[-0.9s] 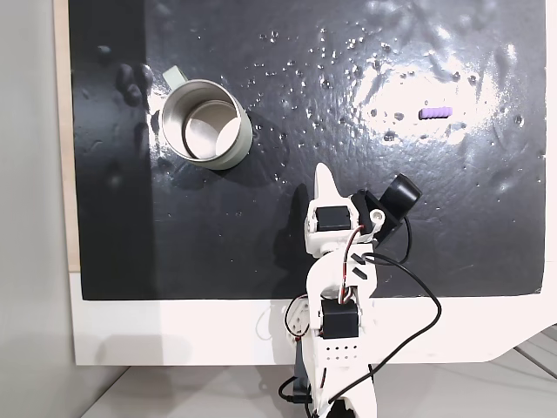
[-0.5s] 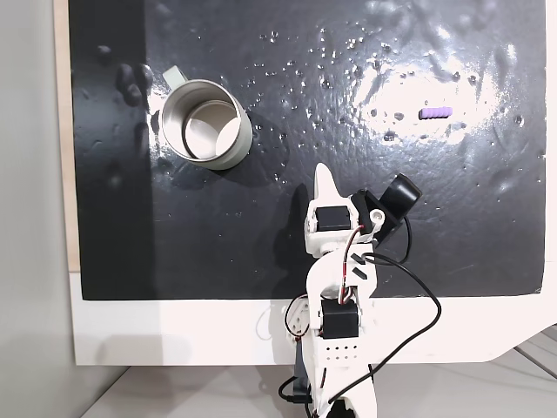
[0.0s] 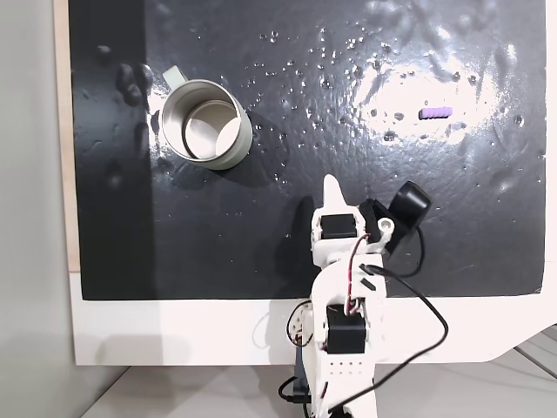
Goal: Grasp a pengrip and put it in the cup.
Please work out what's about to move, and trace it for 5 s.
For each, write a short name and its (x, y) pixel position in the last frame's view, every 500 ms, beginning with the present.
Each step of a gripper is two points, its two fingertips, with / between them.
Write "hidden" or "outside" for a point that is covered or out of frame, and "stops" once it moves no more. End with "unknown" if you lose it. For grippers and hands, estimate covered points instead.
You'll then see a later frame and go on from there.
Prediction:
purple pengrip: (435, 113) (435, 113) (435, 113) (435, 113) (435, 113) (435, 113) (435, 113) (448, 114) (479, 103) (406, 96) hidden
gripper: (337, 179)/(337, 179) (385, 168)/(385, 168) (451, 144)/(455, 132) (455, 142)/(464, 97) (456, 129)/(464, 89) (440, 118)/(443, 82) (438, 119)/(439, 101) (447, 121)/(447, 120) (504, 106)/(505, 104) (410, 96)/(410, 95) (271, 100)/(271, 99)

